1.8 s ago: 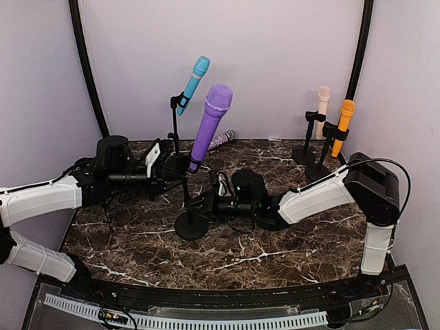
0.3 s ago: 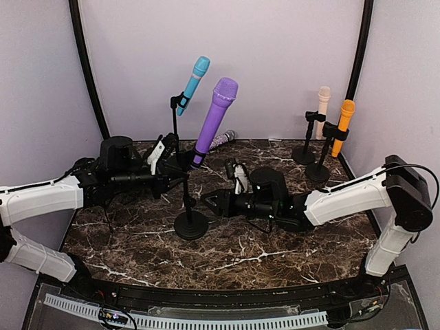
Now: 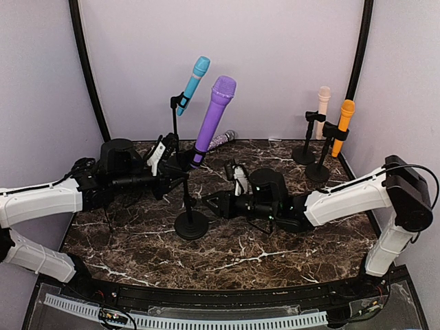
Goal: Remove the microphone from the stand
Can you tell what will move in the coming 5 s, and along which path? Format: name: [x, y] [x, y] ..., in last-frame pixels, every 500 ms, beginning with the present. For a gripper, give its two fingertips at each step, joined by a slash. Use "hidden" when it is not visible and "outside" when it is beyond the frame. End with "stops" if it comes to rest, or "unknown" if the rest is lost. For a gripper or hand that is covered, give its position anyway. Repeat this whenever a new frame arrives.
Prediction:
left gripper: [188, 177]/[187, 173] [191, 177]/[190, 173] [191, 177]/[190, 173] [190, 178]/[189, 174] [190, 179]/[188, 175] [190, 181]/[189, 177] [190, 185]/[189, 179] [178, 178]/[169, 167] [169, 171]/[155, 159] stops
right gripper: [203, 202]/[202, 197] [195, 212]/[196, 205] [190, 207]/[193, 200] [189, 208]/[192, 201] [188, 209]/[192, 202] [186, 210]/[192, 203] [199, 224]/[203, 215] [206, 220]/[207, 211] [198, 209]/[199, 203] [190, 203]/[192, 196] [189, 202]/[191, 196]

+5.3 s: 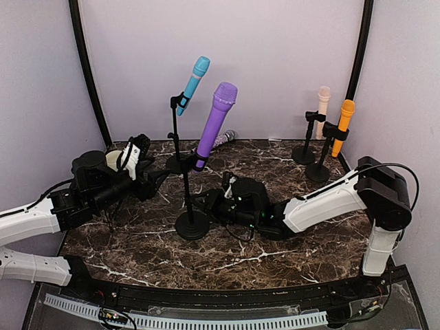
purple microphone: [215, 125] [216, 126] [216, 126] [216, 126] [217, 126] [217, 135] [215, 159] stops
black round-base microphone stand: [190, 204] [190, 204] [190, 204] [190, 204] [192, 205] [193, 207] [193, 215] stops
left gripper: [169, 171]/[155, 159] [170, 172]/[155, 159] [171, 172]/[156, 159] [171, 173]/[156, 159] [171, 173]/[156, 160] [171, 173]/[156, 160] [172, 174]/[157, 160] [179, 183]/[166, 167] [190, 199]/[181, 180] [192, 202]/[182, 182] [194, 202]/[186, 184]
right gripper: [189, 201]/[190, 197] [189, 201]/[190, 197] [189, 201]/[190, 197] [189, 202]/[190, 197] [188, 204]/[190, 198] [188, 206]/[191, 199] [193, 208]/[196, 200] [204, 194]/[207, 188] [210, 155]/[220, 153] [210, 141]/[221, 140] [211, 143]/[223, 140]

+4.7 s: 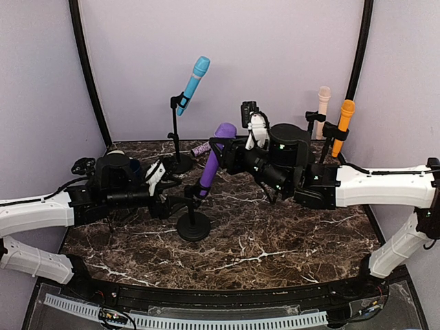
purple microphone: [216, 160] [216, 162] [215, 162] [214, 162] [216, 162] [219, 162] [221, 162] [223, 161] [223, 161] [224, 161] [227, 162]
left gripper: [192, 202]/[182, 181] [195, 201]/[190, 186] [195, 198]/[190, 186] [193, 197]/[190, 189] [194, 197]/[192, 191] [196, 196]/[194, 191] [198, 196]/[195, 191] [199, 195]/[196, 190] [200, 195]/[198, 190] [202, 195]/[199, 190] [205, 196]/[202, 190]
right gripper: [210, 141]/[221, 140] [212, 144]/[224, 141] [211, 144]/[223, 141] [211, 144]/[223, 141] [212, 142]/[224, 140] [215, 143]/[227, 140] [219, 144]/[230, 141] [219, 143]/[231, 140] [220, 143]/[231, 140] [221, 144]/[232, 141] [224, 148]/[236, 143]

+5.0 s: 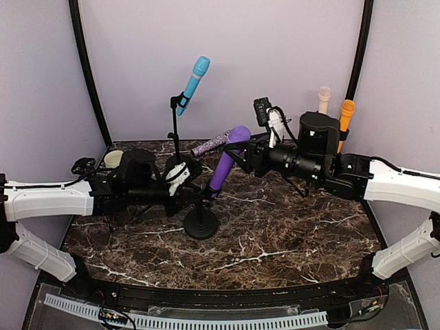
purple microphone: [228, 162] [228, 161] [230, 160] [232, 158] [233, 159] [249, 116] [263, 123] [254, 147] [242, 164] [235, 173] [233, 175]
left gripper: [205, 196]/[202, 190] [206, 196]/[203, 190] [207, 196]/[204, 190] [207, 196]/[204, 190] [208, 196]/[205, 190] [207, 197]/[205, 191] [206, 202]/[204, 191] [197, 200]/[190, 185] [193, 192]/[181, 175] [191, 188]/[177, 171] [193, 194]/[180, 178]
right gripper: [224, 148]/[236, 144] [223, 146]/[234, 142] [226, 142]/[238, 139] [230, 139]/[241, 137] [230, 142]/[243, 138] [254, 96]/[267, 95] [266, 103]/[277, 103] [257, 127]/[267, 125] [246, 144]/[256, 140] [242, 150]/[252, 142] [247, 142]/[260, 131]

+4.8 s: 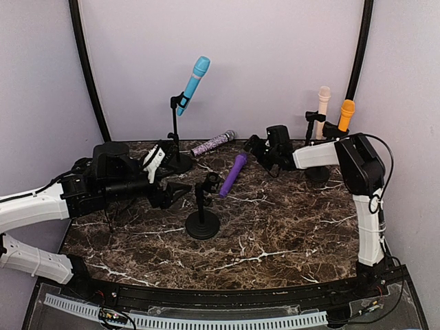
black round-base microphone stand: [203, 210] [203, 210] [203, 209] [202, 209] [180, 204] [142, 197] [135, 197] stops
left gripper: [191, 188]/[177, 171] [196, 208]/[185, 192] [201, 210]/[192, 198] [206, 207]/[199, 199] [183, 200]/[177, 195] [144, 195]/[136, 192] [135, 197]/[128, 192] [137, 193]/[128, 187] [136, 181]/[129, 173] [139, 158]/[134, 152] [158, 143]/[154, 138]
right gripper: [244, 148]/[254, 136] [254, 129]/[272, 121] [269, 122]/[288, 116] [285, 119]/[303, 114] [292, 119]/[309, 115] [292, 120]/[310, 116] [296, 123]/[313, 119] [298, 128]/[315, 124] [298, 132]/[316, 128] stops

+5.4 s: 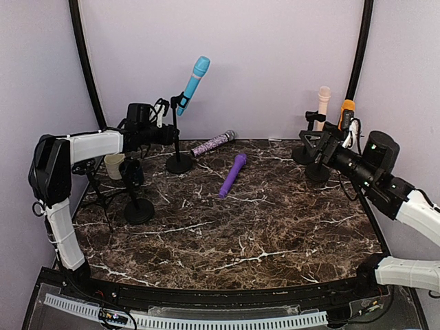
blue microphone: [193, 85] [193, 85] [194, 85] [208, 79] [221, 82] [229, 94] [229, 103] [224, 113] [239, 125] stops
black round-base microphone stand: [178, 140] [178, 140] [178, 140] [185, 135] [193, 145] [200, 163] [204, 178] [207, 188] [210, 194] stops
left gripper: [179, 134]/[175, 130] [178, 126]/[175, 122] [179, 126]/[176, 123] [187, 122]/[184, 119] [196, 135]/[192, 132] [203, 160]/[198, 156] [208, 180]/[202, 176] [212, 190]/[204, 186] [216, 193]/[206, 189] [208, 194]/[205, 183] [203, 195]/[205, 179]
right gripper: [300, 134]/[317, 131] [295, 138]/[312, 134] [294, 139]/[311, 135] [295, 138]/[313, 135] [297, 140]/[315, 136] [300, 142]/[318, 138] [303, 143]/[320, 139] [304, 145]/[321, 141] [303, 146]/[321, 142] [301, 148]/[319, 145] [300, 150]/[318, 146]

